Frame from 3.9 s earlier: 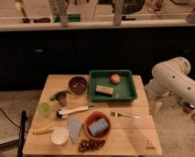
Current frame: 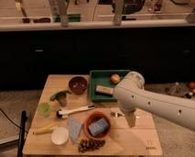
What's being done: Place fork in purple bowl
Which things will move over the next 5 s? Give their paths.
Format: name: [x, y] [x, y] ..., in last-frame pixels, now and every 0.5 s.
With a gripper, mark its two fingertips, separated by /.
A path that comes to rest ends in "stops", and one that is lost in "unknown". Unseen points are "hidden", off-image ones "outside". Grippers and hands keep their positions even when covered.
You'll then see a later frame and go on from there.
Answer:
robot's right gripper: [131, 127]/[120, 105] [125, 127]/[113, 106] [115, 125]/[103, 105] [116, 126]/[106, 106] [120, 129]/[114, 108] [123, 126]/[118, 106] [125, 128]/[120, 108] [125, 129]/[121, 110] [127, 130]/[122, 111] [125, 125]/[123, 116] [125, 120]/[125, 118]

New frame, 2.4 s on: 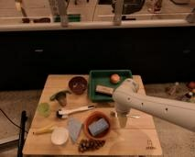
metal fork: [124, 115] [125, 115] [125, 115] [126, 115] [126, 115] [127, 115] [127, 115] [128, 115] [125, 113] [120, 110] [115, 108]
robot's right gripper: [122, 127]/[117, 106] [125, 127]/[120, 107] [125, 129]/[120, 110] [127, 130]/[122, 111] [125, 126]/[122, 115] [125, 121]/[124, 119] [126, 123]/[124, 117] [126, 118]/[126, 116] [125, 116]/[125, 115] [122, 112]/[122, 111] [117, 108]/[117, 107]

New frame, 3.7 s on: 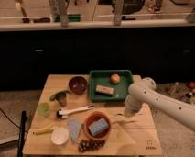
metal fork: [128, 115] [123, 112] [118, 109] [114, 107] [109, 104] [104, 102] [99, 99] [94, 96] [89, 94] [85, 91] [80, 89]
robot's right gripper: [126, 117]/[126, 116] [124, 114]/[124, 113] [120, 111]/[120, 109] [115, 108]/[114, 106] [111, 105]/[110, 103] [103, 103]/[102, 100] [102, 100]/[102, 99] [95, 98]/[94, 97] [88, 96]/[88, 95] [85, 93]/[84, 92] [80, 91]/[80, 90]

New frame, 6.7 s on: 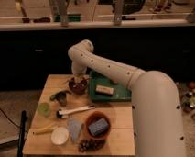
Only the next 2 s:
metal fork: [78, 80] [77, 80] [77, 80] [77, 81] [76, 84]
robot's right gripper: [77, 83]/[77, 82] [78, 83]/[78, 82] [77, 84]/[76, 81] [78, 88]/[75, 77] [78, 89]/[74, 75]

